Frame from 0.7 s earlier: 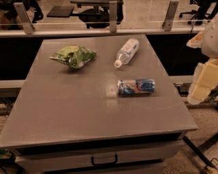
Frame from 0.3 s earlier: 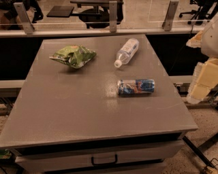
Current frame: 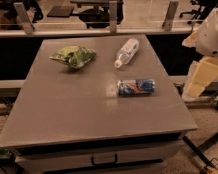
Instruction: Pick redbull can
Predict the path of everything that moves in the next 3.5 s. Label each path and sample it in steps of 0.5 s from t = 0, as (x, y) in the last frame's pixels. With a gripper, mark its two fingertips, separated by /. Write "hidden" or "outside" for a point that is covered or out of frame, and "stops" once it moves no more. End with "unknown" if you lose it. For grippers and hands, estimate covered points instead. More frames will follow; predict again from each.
blue and silver Red Bull can: (136, 87) (136, 87) (136, 87) (136, 87) (136, 87) (136, 87) (137, 87) (140, 76)
robot gripper: (187, 99)/(186, 85) (170, 96)/(169, 81) (154, 99)/(154, 83) (148, 102)/(148, 85) (145, 101)/(144, 86) (142, 99)/(141, 84) (143, 93)/(142, 84) (147, 83)/(145, 74)

